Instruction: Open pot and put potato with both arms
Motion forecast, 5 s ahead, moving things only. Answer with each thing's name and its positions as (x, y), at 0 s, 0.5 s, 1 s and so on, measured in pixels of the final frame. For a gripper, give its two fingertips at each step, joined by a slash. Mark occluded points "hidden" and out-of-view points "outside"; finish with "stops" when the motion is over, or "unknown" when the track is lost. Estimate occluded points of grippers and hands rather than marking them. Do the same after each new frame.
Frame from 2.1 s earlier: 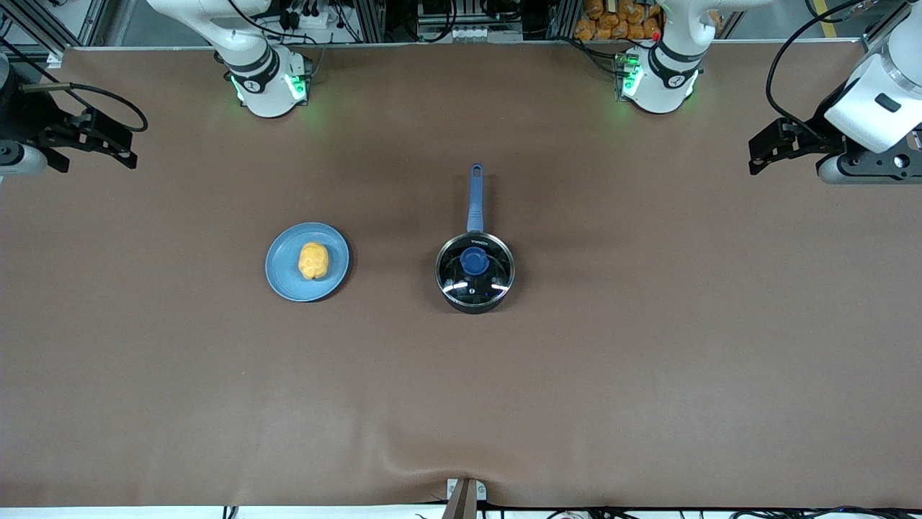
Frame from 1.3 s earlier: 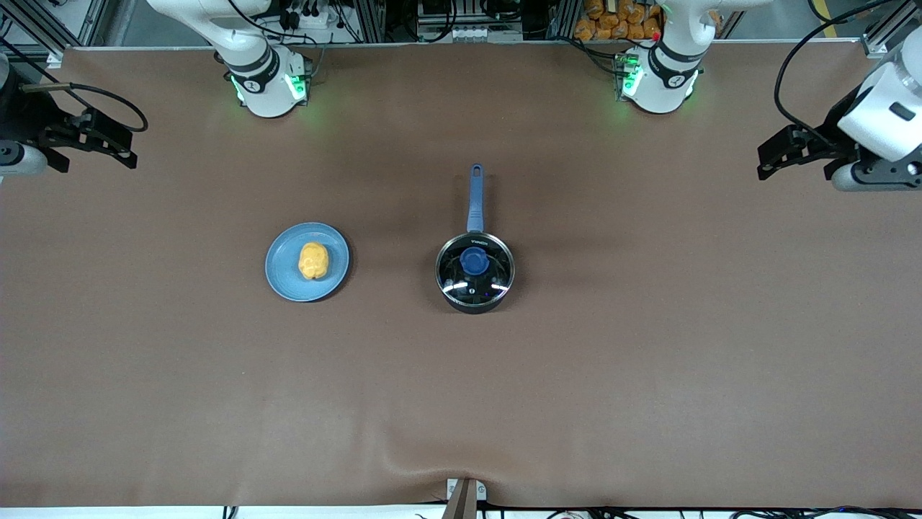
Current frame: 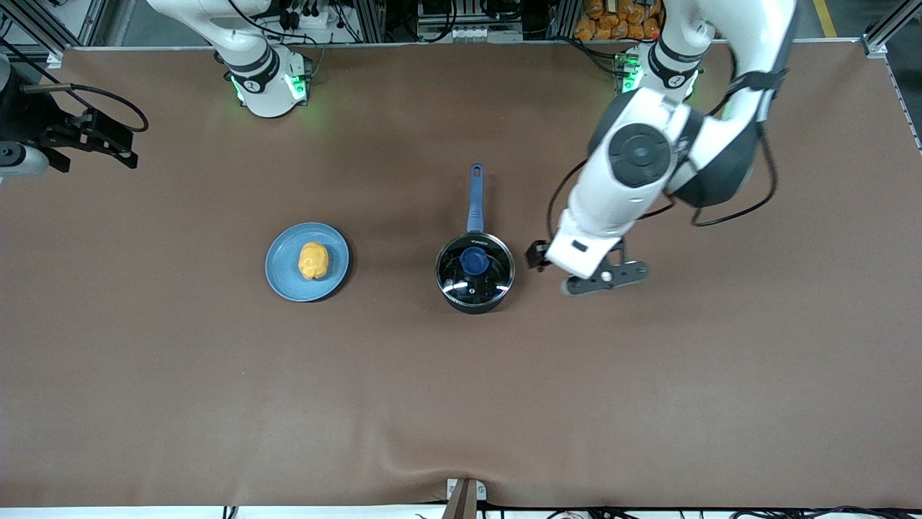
glass lid with blue knob: (475, 268) (475, 268) (475, 268) (475, 268) (475, 268) (481, 261) (544, 262) (645, 279) (689, 291) stops
robot's left gripper: (540, 266)/(586, 256) (477, 271)/(517, 255) (458, 273)/(493, 254) (453, 273)/(488, 256) (458, 272)/(483, 260) (464, 263)/(487, 251) (525, 263)/(551, 247) (647, 282)/(675, 268) (681, 299)/(706, 287) (686, 295)/(709, 286) (694, 297)/(716, 289)
robot's right gripper: (72, 167)/(135, 163) (72, 167)/(135, 163) (72, 167)/(135, 163) (72, 167)/(135, 163) (72, 167)/(135, 163) (72, 167)/(135, 163) (72, 167)/(135, 163) (77, 171)/(139, 167) (105, 197)/(162, 193) (127, 209)/(181, 204) (193, 239)/(240, 233)

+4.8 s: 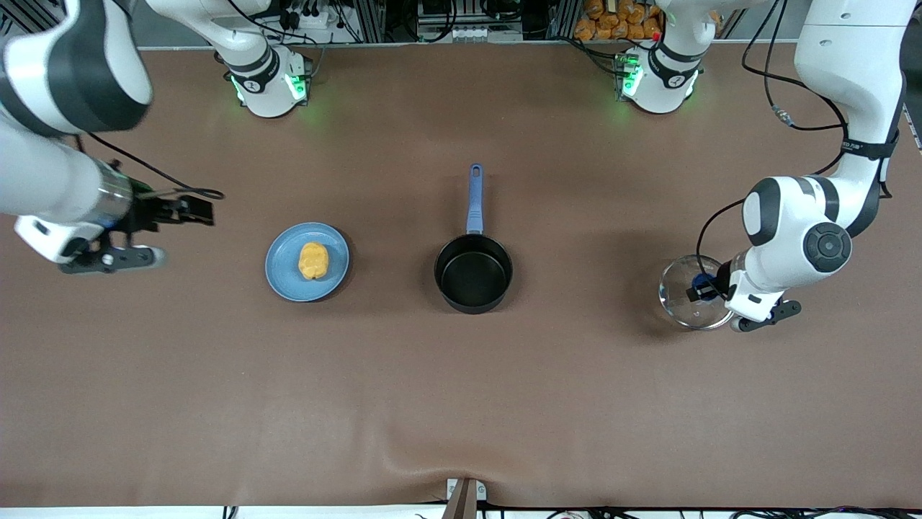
yellow potato: (314, 261) (314, 261) (314, 261) (314, 261) (314, 261) (314, 261) (313, 261) (311, 262) (324, 265) (354, 267) (405, 269)
robot's left gripper: (692, 296)/(715, 288) (691, 299)/(713, 291) (686, 300)/(708, 293) (699, 317)/(736, 306) (754, 291)/(802, 278) (774, 224)/(829, 212) (788, 185)/(844, 172) (788, 179)/(845, 167) (786, 182)/(842, 170) (790, 179)/(847, 167) (795, 179)/(852, 166)
robot's right gripper: (157, 225)/(208, 219) (215, 247)/(261, 240) (249, 255)/(290, 249) (272, 262)/(311, 256) (286, 268)/(323, 263) (291, 263)/(325, 258) (298, 264)/(323, 260) (298, 264)/(323, 259) (309, 266)/(336, 263) (338, 265)/(367, 263) (395, 267)/(424, 267)

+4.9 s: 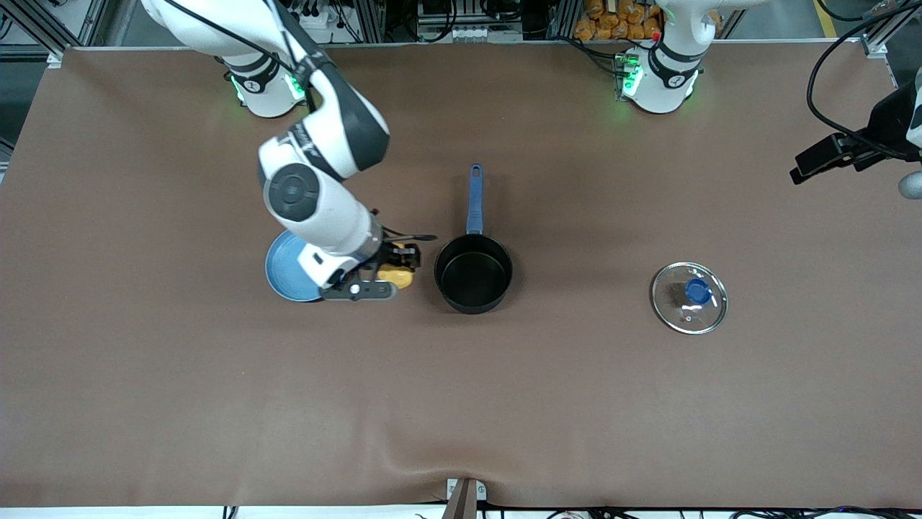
yellow potato: (396, 270) (446, 267) (460, 269) (473, 272) stops
robot's right gripper: (383, 268)/(413, 267) (431, 263)/(460, 264) (449, 261)/(477, 262) (457, 269)/(484, 270) (463, 271)/(490, 273) (464, 273)/(491, 275) (459, 273)/(497, 275) (462, 272)/(501, 276) (451, 264)/(492, 269) (398, 271)/(443, 279) (328, 288)/(374, 300)

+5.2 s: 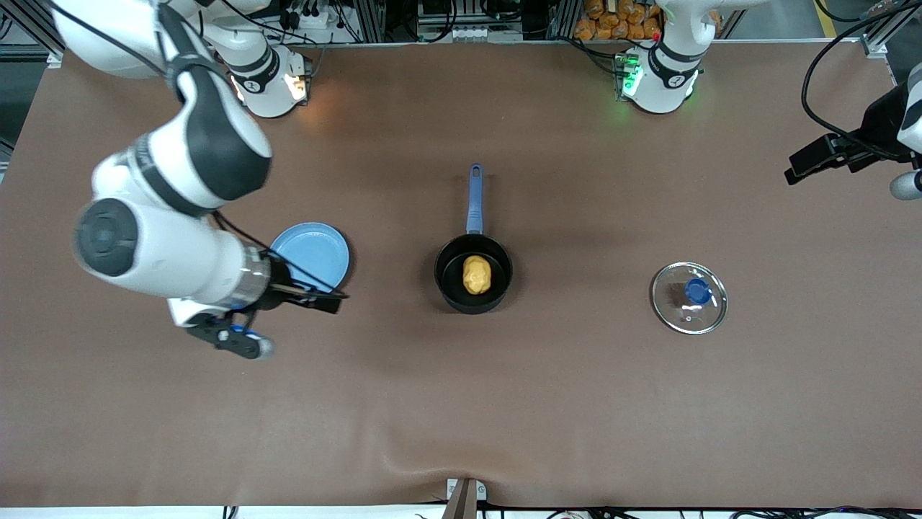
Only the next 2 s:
robot's right gripper: (294, 289)/(338, 304) (215, 284)/(262, 296) (121, 255)/(177, 261) (83, 202)/(142, 205) (80, 175)/(139, 174)

